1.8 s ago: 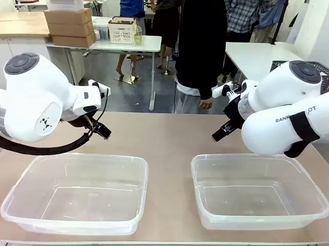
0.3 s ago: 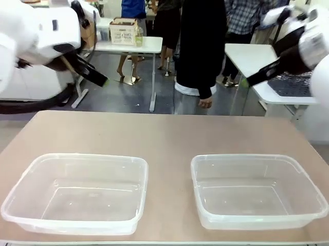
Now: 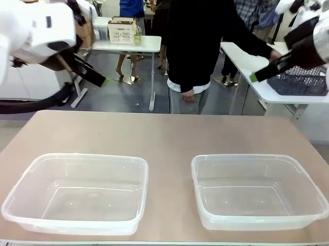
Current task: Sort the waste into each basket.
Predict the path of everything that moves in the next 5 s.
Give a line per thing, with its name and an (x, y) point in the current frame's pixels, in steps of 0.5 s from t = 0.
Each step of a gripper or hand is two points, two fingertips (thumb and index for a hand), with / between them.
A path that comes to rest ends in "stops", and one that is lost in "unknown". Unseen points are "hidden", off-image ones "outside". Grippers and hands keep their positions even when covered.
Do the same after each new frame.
dark gray perforated basket: (299, 79) (289, 79) (262, 115) (263, 117) (263, 119) (264, 121) (264, 123) (265, 125) stops
crushed red can: hidden hidden (248, 112) (249, 115) (249, 119) (250, 123) (251, 127) (251, 130) (252, 132) hidden hidden
crushed dark Pepsi can: hidden (273, 76) (247, 104) hidden hidden hidden hidden hidden (268, 130) hidden hidden
crushed red can: hidden hidden (256, 120) (256, 124) (257, 127) (258, 131) (259, 134) (260, 138) (261, 141) hidden hidden
tall clear plastic bottle: hidden hidden (266, 109) (267, 112) (269, 116) (270, 119) (271, 123) (272, 127) (272, 128) hidden hidden
small bottle with blue cap: hidden (293, 85) (267, 132) (266, 134) (265, 136) (264, 138) (263, 140) (262, 142) (261, 143) hidden hidden
hand on the left: (195, 99)/(192, 103) (152, 95)/(149, 98) (155, 100)/(153, 105) (175, 104)/(174, 109) (196, 108)/(195, 113) (217, 111)/(216, 117) (238, 115)/(237, 121) (258, 118)/(258, 125) (264, 119)/(265, 126) outside outside
hand on the right: (272, 60)/(280, 60) outside (267, 93)/(274, 91) (266, 96)/(273, 96) (264, 98)/(273, 102) (262, 101)/(272, 108) (260, 104)/(271, 113) (258, 107)/(271, 119) (258, 108)/(271, 123) (253, 102)/(264, 115) outside
robot's left gripper: (105, 82)/(84, 64) (109, 67)/(93, 68) (34, 42)/(32, 70) (40, 42)/(38, 70) (37, 102)/(15, 115) outside (14, 163)/outside (30, 147)/outside (34, 149)/(1, 153) (36, 160)/(6, 160) (39, 167)/(11, 166)
robot's right gripper: (273, 68)/(250, 79) (236, 72)/(225, 65) (279, 64)/(286, 34) (274, 57)/(280, 27) (207, 107)/(194, 85) (194, 152)/(173, 152) (190, 156)/(165, 154) (190, 156)/(165, 154) (189, 158)/(162, 156) (166, 179)/(131, 177) (172, 196)/(139, 197)

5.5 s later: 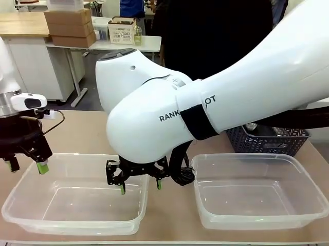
clear plastic tub: (77, 192) (77, 192) (78, 191) (80, 181) (93, 163) (107, 154) (129, 148) (169, 139) (171, 140) stops
crushed red can: hidden (259, 136) hidden (267, 121) (266, 116) (266, 118) (266, 118) (264, 118) hidden hidden hidden
crushed dark Pepsi can: (250, 125) hidden hidden (253, 128) (251, 120) (257, 123) (263, 129) hidden hidden hidden hidden
crushed red can: (261, 141) (261, 141) (261, 141) (261, 141) (261, 141) (268, 138) (267, 134) (257, 130) (254, 130) stops
hand on the left: outside (267, 128)/(269, 136) (267, 130)/(267, 137) (266, 127)/(266, 135) (260, 114)/(256, 120) (261, 118)/(254, 123) (260, 121)/(255, 129) outside outside outside (209, 89)/(203, 101)
hand on the right: outside (265, 125)/(275, 136) outside (265, 114)/(275, 119) (266, 108)/(277, 118) (261, 106)/(273, 118) (262, 108)/(275, 119) (260, 97)/(270, 116) (261, 100)/(267, 111) (261, 101)/(265, 108) outside
robot's left gripper: (38, 177)/(24, 176) (41, 173)/(32, 172) (38, 169)/(36, 169) (35, 160)/(32, 160) (37, 139)/(34, 140) (42, 145)/(39, 145) (70, 124)/(67, 124) (115, 116)/(112, 116) (119, 117)/(116, 117) stops
robot's right gripper: (155, 191)/(129, 193) (154, 195)/(139, 198) (150, 194)/(145, 195) (149, 183)/(147, 183) (172, 153)/(169, 153) (176, 149)/(173, 149) (198, 139)/(195, 138) (230, 138)/(228, 137) (233, 141)/(230, 141) stops

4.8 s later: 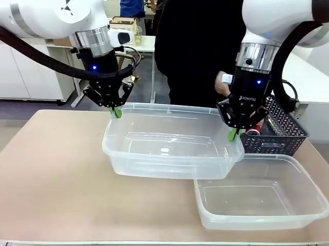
clear plastic tub: (172, 140) (172, 140) (172, 140) (172, 140) (172, 140) (172, 140) (172, 140) (172, 140) (172, 140) (170, 137) (166, 124)
crushed red can: hidden (170, 103) (138, 140) (130, 140) (130, 140) (129, 140) (129, 140) (129, 140) (129, 140) (128, 137) (129, 125)
crushed dark Pepsi can: hidden (259, 121) (233, 88) (187, 104) (171, 130) (176, 135) (181, 140) (184, 141) (184, 141) (184, 138) (182, 127)
crushed red can: (254, 128) hidden (248, 130) (248, 130) (230, 131) (199, 134) (169, 137) (159, 140) (160, 140) (159, 136) (160, 123)
hand on the left: (231, 86)/(229, 96) (176, 92)/(163, 108) (195, 96)/(193, 103) (190, 101)/(184, 110) (173, 108)/(161, 119) (180, 96)/(169, 106) (187, 83)/(177, 94) (173, 95)/(173, 102) (157, 99)/(150, 104) (141, 98)/(140, 108) (137, 89)/(143, 107)
hand on the right: outside (261, 104)/(265, 110) (238, 81)/(242, 87) (244, 96)/(247, 107) (261, 109)/(265, 121) (267, 98)/(272, 108) (273, 87)/(280, 96) (264, 85)/(271, 93) (210, 99)/(216, 105) (206, 85)/(199, 103) (204, 86)/(193, 107)
robot's left gripper: (119, 117)/(116, 117) (119, 117)/(116, 117) (119, 117)/(116, 117) (119, 117)/(116, 117) (119, 117)/(116, 117) (119, 117)/(116, 117) (119, 117)/(116, 117) (119, 117)/(116, 117) (119, 117)/(116, 117) (119, 116)/(116, 116) (121, 84)/(119, 84)
robot's right gripper: (233, 141)/(231, 141) (233, 141)/(231, 141) (233, 141)/(231, 141) (233, 141)/(231, 141) (233, 141)/(231, 141) (233, 141)/(231, 141) (233, 141)/(231, 141) (234, 141)/(231, 141) (234, 141)/(231, 141) (233, 140)/(230, 139) (214, 116)/(211, 116)

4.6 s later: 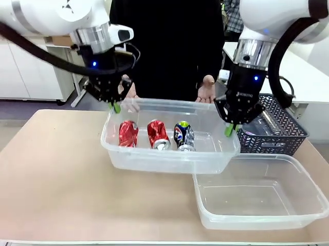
clear plastic tub: (170, 136) (165, 121) (163, 113) (162, 113) (163, 114) (163, 114) (163, 113) (162, 114) (155, 112) (122, 107) (51, 110)
crushed red can: (128, 136) (130, 123) (130, 115) (129, 115) (129, 116) (130, 117) (131, 117) (129, 117) (124, 114) (103, 104) (63, 101)
crushed dark Pepsi can: (185, 137) (181, 125) (178, 117) (177, 118) (178, 118) (178, 118) (178, 118) (177, 118) (171, 115) (139, 110) (52, 116)
crushed red can: (158, 135) (160, 120) (161, 111) (160, 111) (161, 112) (161, 112) (161, 112) (160, 113) (155, 110) (130, 104) (64, 108)
hand on the left: (138, 98)/(139, 109) (137, 87)/(144, 107) (135, 81)/(146, 105) (134, 82)/(146, 105) (134, 83)/(146, 105) (135, 84)/(147, 105) (135, 84)/(146, 106) (133, 85)/(145, 105) (127, 82)/(136, 103) (102, 75)/(103, 95) (66, 81)/(71, 92)
hand on the right: (207, 80)/(197, 103) (204, 87)/(191, 108) (200, 90)/(187, 110) (197, 87)/(185, 110) (198, 87)/(186, 110) (197, 87)/(187, 110) (197, 87)/(186, 109) (195, 87)/(184, 109) (189, 86)/(180, 108) (169, 86)/(167, 106) (132, 90)/(140, 104)
robot's left gripper: (118, 111)/(115, 111) (123, 85)/(120, 85) (121, 93)/(118, 94) (121, 93)/(119, 93) (126, 91)/(113, 92) (125, 82)/(107, 84) (125, 79)/(100, 83) (124, 76)/(98, 81) (122, 70)/(95, 76) (177, 128)/(143, 128) (172, 117)/(138, 118)
robot's right gripper: (229, 135)/(227, 135) (212, 115)/(210, 115) (211, 113)/(209, 113) (214, 113)/(212, 113) (224, 111)/(203, 108) (228, 91)/(205, 80) (225, 87)/(207, 73) (225, 87)/(207, 73) (255, 86)/(237, 70) outside/(319, 122) outside/(319, 124)

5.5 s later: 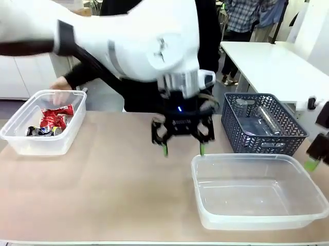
clear plastic tub: (256, 191) (256, 191) (256, 191) (256, 191) (258, 190) (260, 189) (244, 166) (222, 139) (192, 130) (179, 128) (180, 128)
tall clear plastic bottle: (270, 122) (270, 122) (271, 123) (272, 124) (271, 125) (269, 125) (269, 126) (269, 126) (270, 126) (256, 115) (232, 98)
clear plastic cup: (240, 108) (240, 108) (244, 111) (250, 114) (251, 119) (252, 125) stops
hand on the left: (67, 92)/(61, 104) outside outside (248, 101)/(246, 111) (256, 106)/(250, 119) (265, 110)/(255, 128) (263, 110)/(256, 128) (259, 109)/(256, 125) (255, 109)/(252, 120) (243, 98)/(238, 111) (225, 80)/(217, 100)
hand on the right: outside outside outside (251, 107)/(266, 120) (256, 106)/(267, 118) (261, 106)/(268, 116) (262, 107)/(269, 118) (261, 107)/(270, 120) (257, 112)/(276, 124) (255, 118)/(274, 127) (254, 122)/(267, 129)
robot's left gripper: (202, 156)/(169, 156) (213, 174)/(180, 173) (210, 183)/(185, 182) (206, 183)/(192, 183) (201, 183)/(197, 183) (200, 177)/(197, 177) (196, 156)/(193, 156) (163, 125)/(160, 126) (119, 114)/(116, 114) stops
robot's right gripper: (328, 166)/(309, 169) (325, 182)/(304, 182) (318, 188)/(299, 189) (315, 182)/(299, 181) (307, 177)/(303, 176) (308, 180)/(305, 180) (321, 175)/(317, 174) (289, 127)/(286, 126) (240, 116)/(237, 115) (236, 115)/(234, 115) (236, 115)/(233, 114)

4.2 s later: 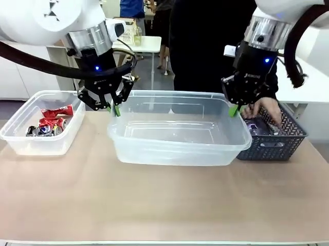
tall clear plastic bottle: (270, 126) (246, 108) (222, 91) (191, 82) (178, 104) (186, 132) (192, 139) stops
clear plastic cup: (255, 126) (254, 126) (254, 126) (252, 121) (239, 90) (214, 60) (203, 119) (204, 121) (204, 121) (206, 122) (207, 122)
small bottle with blue cap: (260, 141) (263, 143) (267, 144) (269, 145) (269, 145) (269, 145) (269, 145) (220, 69) (160, 95) (156, 113) (153, 127)
hand on the left: (253, 109)/(250, 118) (235, 91)/(229, 106) (217, 72)/(209, 95) (181, 63)/(184, 88) (190, 55)/(200, 79) (220, 52)/(218, 66) (174, 106)/(189, 113) (217, 61)/(222, 80) (171, 91)/(161, 102) (146, 91)/(141, 102) (127, 90)/(130, 104)
hand on the right: (255, 115)/(279, 125) (255, 120)/(271, 128) (254, 124)/(264, 130) (253, 118)/(258, 128) (238, 85)/(243, 98) (222, 66)/(228, 75) (266, 135)/(276, 140) (220, 73)/(226, 80) (222, 77)/(221, 90) (202, 78)/(203, 89) (196, 77)/(191, 94)

